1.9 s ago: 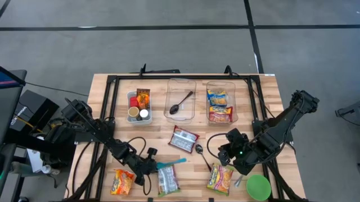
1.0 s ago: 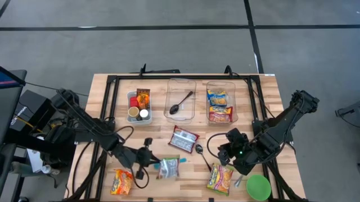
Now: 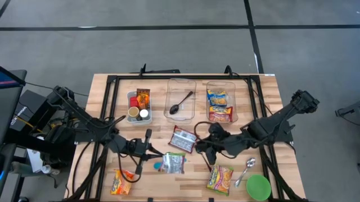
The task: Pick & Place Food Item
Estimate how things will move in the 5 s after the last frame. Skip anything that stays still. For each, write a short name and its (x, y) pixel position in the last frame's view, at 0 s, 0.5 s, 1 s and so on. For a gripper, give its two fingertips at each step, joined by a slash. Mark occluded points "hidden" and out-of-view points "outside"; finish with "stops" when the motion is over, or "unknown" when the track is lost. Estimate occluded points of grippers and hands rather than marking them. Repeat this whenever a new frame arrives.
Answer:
green and silver noodle packet: (173, 163) (174, 160) (175, 156) (176, 154) (177, 153) (178, 151) (178, 151) (177, 151) (176, 151) (191, 151) (210, 146)
robot's left gripper: (165, 155)/(165, 155) (168, 149)/(168, 149) (168, 146)/(168, 146) (168, 146)/(168, 146) (168, 144)/(168, 144) (169, 142)/(169, 142) (169, 142)/(169, 142) (169, 141)/(169, 142) (168, 140)/(168, 144) (162, 135)/(162, 143) (162, 135)/(161, 143)
robot's right gripper: (195, 147)/(196, 143) (196, 151)/(198, 146) (187, 162)/(189, 157) (188, 167)/(191, 159) (186, 165)/(189, 157) (182, 163)/(185, 156) (183, 161)/(184, 157) (184, 159)/(184, 159) (185, 160)/(185, 160) (196, 160)/(196, 160) (213, 153)/(213, 153)

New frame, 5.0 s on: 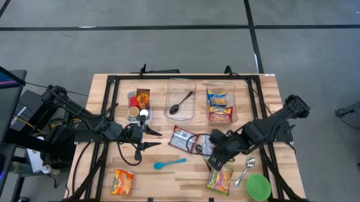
green and silver noodle packet: (210, 146) (218, 123) (209, 106) (218, 88) (223, 86) (224, 92) (221, 95) stops
robot's left gripper: (162, 135)/(161, 143) (162, 135)/(162, 143) (162, 135)/(162, 143) (164, 128)/(164, 135) (166, 119)/(166, 126) (166, 113)/(167, 119) stops
robot's right gripper: (213, 153)/(213, 153) (220, 129)/(220, 129) (217, 107)/(217, 107) (228, 80)/(228, 80) (231, 78)/(231, 78) (233, 90)/(233, 90) (226, 92)/(226, 92) (226, 94)/(226, 94) (224, 92)/(224, 92) stops

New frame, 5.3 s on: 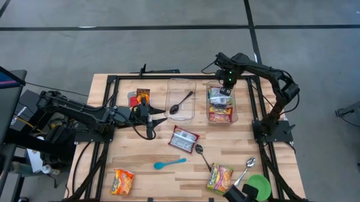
robot's left gripper: (166, 111)/(167, 117) (166, 111)/(167, 117) (166, 111)/(167, 117) (166, 111)/(167, 117) (166, 110)/(168, 116) (166, 110)/(168, 116) (164, 136)/(164, 140) (125, 166)/(127, 170) (114, 163)/(115, 168) (113, 163)/(113, 169) (116, 164)/(114, 174)
robot's right gripper: (227, 88)/(227, 88) (226, 88)/(227, 85) (228, 80)/(229, 77) (221, 78)/(221, 77) (214, 84)/(214, 84) (215, 105)/(215, 105) (216, 119)/(216, 119) (210, 123)/(210, 123) (201, 134)/(201, 134) (200, 129)/(200, 129) (198, 126)/(198, 126)

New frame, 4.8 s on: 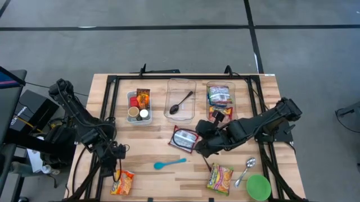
orange noodle packet: (122, 182) (122, 182) (122, 182) (122, 182) (122, 183) (121, 183) (122, 183) (124, 180) (131, 170) (141, 158) (150, 134)
robot's left gripper: (116, 165)/(115, 172) (116, 163)/(112, 174) (116, 166)/(112, 176) (118, 166)/(114, 176) (118, 169)/(115, 176) (115, 173)/(114, 176) (115, 175)/(115, 175) (116, 174)/(116, 174) (124, 171)/(124, 171) (136, 161)/(136, 161) (145, 135)/(145, 135)

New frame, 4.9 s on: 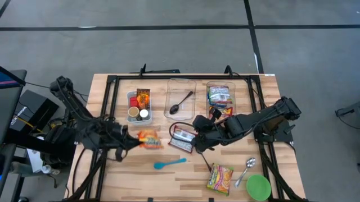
orange noodle packet: (149, 140) (155, 109) (157, 108) (162, 113) (172, 111) (175, 111) stops
robot's left gripper: (144, 141)/(144, 141) (149, 109)/(149, 109) (151, 105)/(151, 105) (158, 110)/(158, 110) (170, 109)/(170, 109) stops
robot's right gripper: (195, 123)/(195, 123) (192, 122)/(192, 122) (183, 118)/(183, 118) (190, 117)/(190, 117) (196, 119)/(196, 119) (193, 118)/(193, 118) (192, 119)/(193, 118) (192, 120)/(193, 116) (189, 119)/(191, 110) (186, 119)/(188, 113) (184, 120)/(185, 116)

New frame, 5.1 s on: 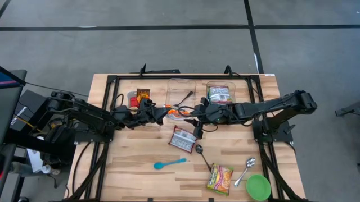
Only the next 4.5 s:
orange noodle packet: (177, 111) (177, 111) (178, 112) (186, 111) (196, 110) (213, 103) (221, 105) (221, 108) (219, 114) (219, 114)
robot's right gripper: (184, 120)/(185, 116) (184, 118)/(185, 117) (185, 118)/(185, 118) (191, 120)/(191, 120) (206, 117)/(206, 117) (225, 107)/(225, 107) (233, 106)/(233, 106) (227, 111)/(227, 111) (224, 116)/(224, 116) (228, 112)/(228, 112)

